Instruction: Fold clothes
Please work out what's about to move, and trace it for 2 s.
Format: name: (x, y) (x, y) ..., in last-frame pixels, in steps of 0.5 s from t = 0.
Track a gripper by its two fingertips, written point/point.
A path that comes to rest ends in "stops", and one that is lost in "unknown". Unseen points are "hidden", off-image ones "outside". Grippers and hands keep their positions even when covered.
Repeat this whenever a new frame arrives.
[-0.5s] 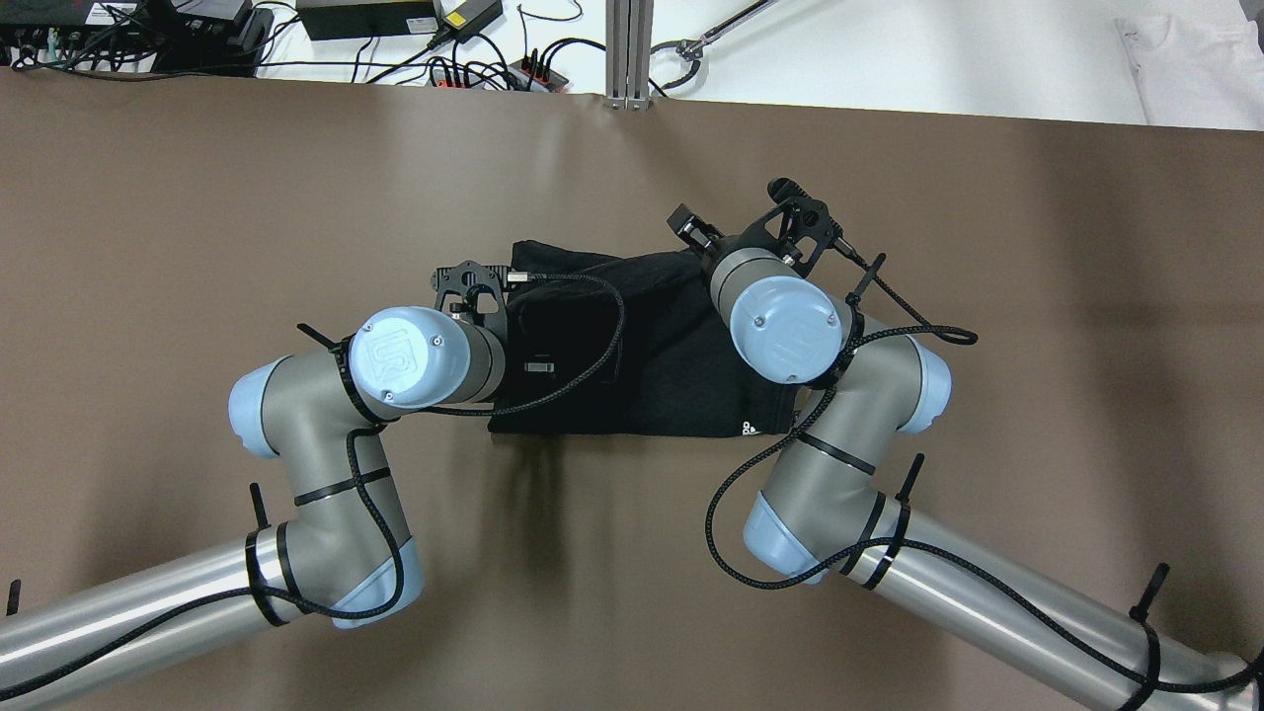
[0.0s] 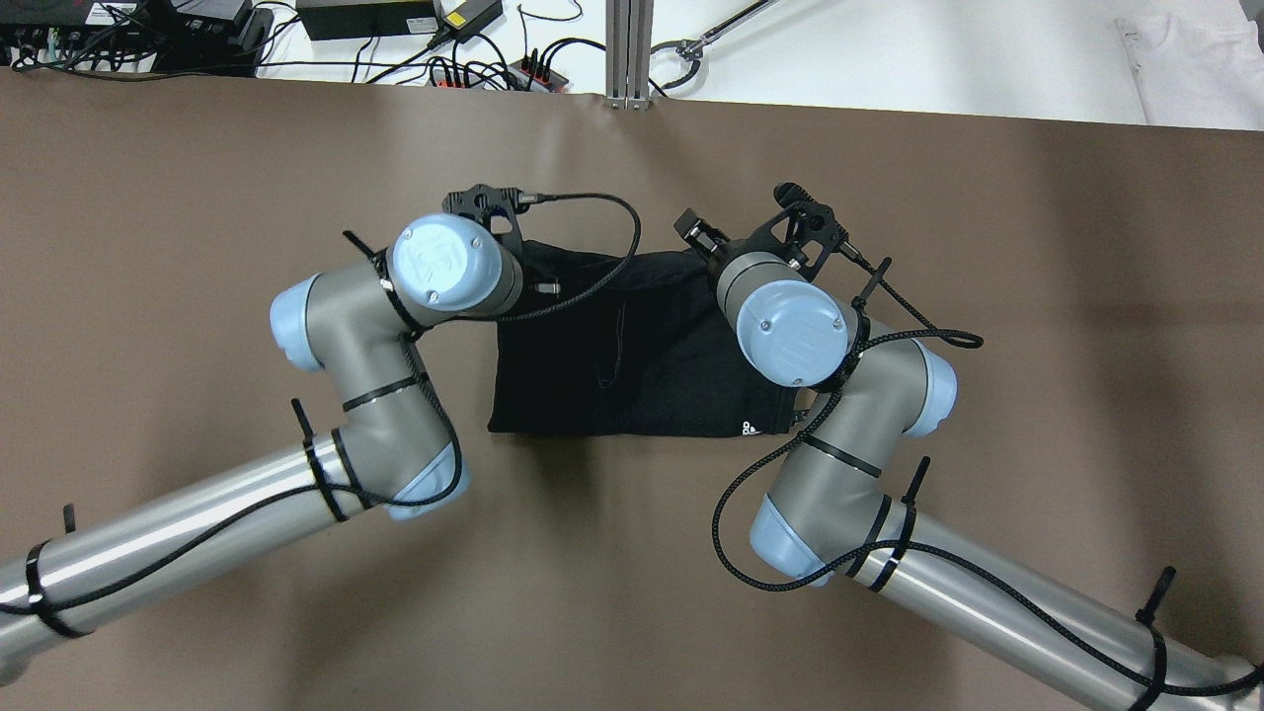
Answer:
robot's left gripper: (525, 274)/(526, 274) (475, 184)/(476, 184) (411, 176)/(417, 176) (275, 186)/(327, 191) (2, 140)/(82, 166)
robot's right gripper: (698, 230)/(748, 273) (707, 236)/(757, 278) (710, 243)/(765, 277) (797, 267)/(863, 276) (1041, 255)/(1121, 231)

